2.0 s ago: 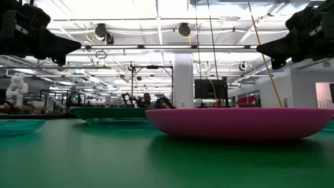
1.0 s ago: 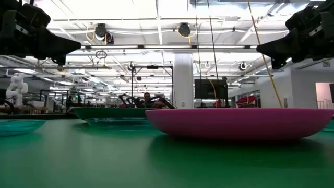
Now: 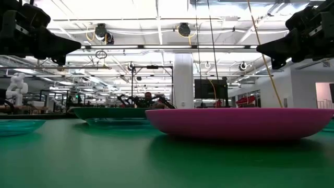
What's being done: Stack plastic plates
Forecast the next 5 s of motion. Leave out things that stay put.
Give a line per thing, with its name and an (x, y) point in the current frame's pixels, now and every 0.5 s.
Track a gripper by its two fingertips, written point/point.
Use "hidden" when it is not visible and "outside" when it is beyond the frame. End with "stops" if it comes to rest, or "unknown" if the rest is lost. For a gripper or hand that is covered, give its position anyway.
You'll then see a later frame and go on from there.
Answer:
robot's left gripper: (79, 46)/(79, 46) (79, 46)/(79, 46) (79, 46)/(79, 46) (79, 46)/(79, 46) (79, 46)/(79, 46) (80, 42)/(80, 42) (80, 26)/(80, 26) outside outside outside outside

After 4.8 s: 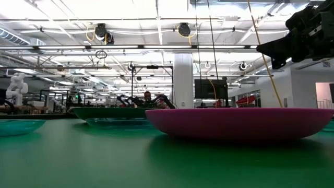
opaque pink plate: (240, 124) (240, 124) (240, 124) (240, 124) (240, 124) (240, 124) (240, 124) (240, 125) (238, 125) (230, 117) (208, 94)
robot's left gripper: outside outside (143, 0)/(143, 0) (129, 16)/(130, 15) (111, 22)/(111, 20) (97, 22)/(98, 21) (92, 17)/(93, 16) (86, 14)/(86, 13) (81, 21)/(81, 19) (88, 21)/(89, 19) (86, 24)/(88, 19)
robot's right gripper: (259, 54)/(259, 55) (256, 32)/(256, 33) (245, 10)/(245, 10) (227, 4)/(227, 4) (229, 27)/(230, 27) (241, 52)/(251, 62) (252, 98)/(262, 102) (252, 120)/(258, 121) (258, 124)/(258, 124) (251, 101)/(251, 101) (239, 78)/(239, 79)

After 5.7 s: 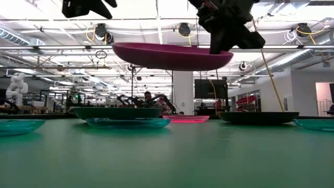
opaque pink plate: (172, 56) (158, 49) (150, 43) (151, 35) (156, 27) (160, 18) (153, 5) (137, 19) (124, 40) (121, 60) (118, 82)
robot's left gripper: (113, 18)/(117, 6) (122, 30)/(134, 14) (127, 36)/(134, 28) (130, 34)/(130, 33) (132, 31)/(132, 30) (140, 14)/(141, 13) (137, 10)/(137, 9) (124, 23)/(124, 23) (115, 40)/(115, 39) (118, 58)/(118, 57) (119, 82)/(119, 82)
robot's right gripper: (213, 60)/(213, 60) (201, 56)/(201, 56) (191, 51)/(191, 51) (189, 50)/(190, 50) (193, 50)/(200, 57) (202, 34)/(209, 43) (227, 36)/(233, 44) (249, 38)/(254, 43) (237, 29)/(241, 36) stops

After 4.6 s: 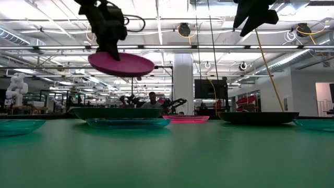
opaque pink plate: (121, 64) (117, 87) (115, 100) (115, 107) hidden hidden hidden hidden hidden hidden hidden
black plate: (258, 118) (258, 118) (258, 118) (258, 118) (258, 118) (258, 118) (258, 118) (258, 118) (256, 118) (245, 114) (234, 94)
robot's left gripper: (118, 63)/(119, 62) (119, 87)/(119, 86) (118, 99)/(118, 98) (121, 106)/(121, 105) (120, 106)/(122, 104) (130, 104)/(134, 100) (151, 81)/(157, 75) (159, 66)/(165, 58) (162, 57)/(170, 47) (174, 49)/(183, 38) (178, 51)/(188, 40)
robot's right gripper: (235, 28)/(241, 36) (235, 28)/(241, 36) (233, 30)/(240, 36) (232, 30)/(239, 37) (230, 34)/(238, 40) (245, 62)/(252, 64) (260, 86)/(269, 87) (269, 107)/(278, 107) (275, 119)/(281, 119) (270, 112)/(271, 112) (257, 91)/(257, 91)

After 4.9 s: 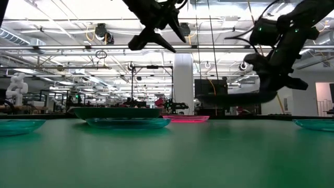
black plate: (236, 99) (222, 73) (207, 53) (202, 50) (197, 48) (189, 50) (182, 52) (164, 53) (136, 57) (120, 75) (118, 89)
robot's left gripper: (176, 52)/(185, 42) (167, 51)/(185, 34) (161, 50)/(178, 34) (168, 45)/(179, 34) (173, 45)/(179, 41) (174, 45)/(176, 44) (165, 47)/(166, 46) (145, 52)/(146, 51) (124, 54)/(124, 53) (114, 70)/(115, 70) (114, 85)/(114, 84)
robot's right gripper: (260, 95)/(260, 95) (246, 78)/(246, 78) (230, 63)/(230, 64) (224, 62)/(225, 62) (222, 61)/(222, 61) (220, 59)/(224, 63) (222, 53)/(231, 64) (226, 57)/(235, 68) (226, 56)/(235, 68) (226, 53)/(235, 65) (222, 49)/(231, 61)

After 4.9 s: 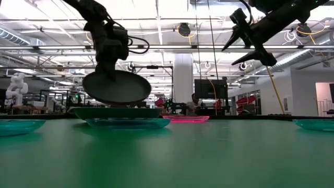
black plate: (117, 87) (121, 94) (117, 100) (117, 103) (119, 107) stops
robot's left gripper: (114, 81)/(114, 81) (115, 89)/(116, 88) (111, 95)/(111, 94) (113, 103)/(114, 102) (115, 97)/(118, 94) (119, 88)/(121, 84) (127, 100)/(127, 98) (126, 116)/(126, 116) (128, 114)/(129, 114) (140, 85)/(142, 84) (139, 60)/(142, 57)
robot's right gripper: (223, 50)/(232, 62) (222, 50)/(231, 62) (222, 51)/(231, 63) (222, 52)/(232, 63) (223, 52)/(232, 64) (223, 53)/(232, 64) (224, 54)/(233, 65) (226, 56)/(235, 67) (226, 56)/(235, 67) (225, 56)/(235, 67) (230, 50)/(239, 64)

